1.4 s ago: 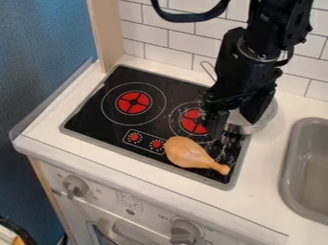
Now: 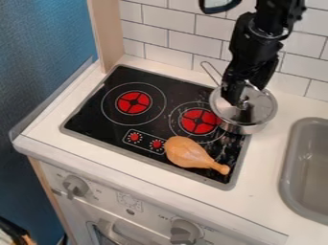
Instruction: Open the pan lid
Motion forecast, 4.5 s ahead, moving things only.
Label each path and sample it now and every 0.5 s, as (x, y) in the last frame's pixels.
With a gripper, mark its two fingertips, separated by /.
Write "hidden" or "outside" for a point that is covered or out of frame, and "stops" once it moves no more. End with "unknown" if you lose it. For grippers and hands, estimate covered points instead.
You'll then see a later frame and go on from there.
silver pan lid: (243, 104) (244, 104) (244, 104) (237, 98) (220, 70) (138, 70) (99, 94) (92, 115) (94, 119) (99, 117)
black robot gripper: (232, 105)/(258, 91) (237, 113)/(254, 100) (242, 115)/(250, 105) (237, 108)/(240, 99) (220, 78)/(224, 70) (140, 78)/(139, 69) (103, 100)/(100, 91) (95, 119)/(91, 110) (101, 124)/(89, 111) (108, 122)/(98, 109)

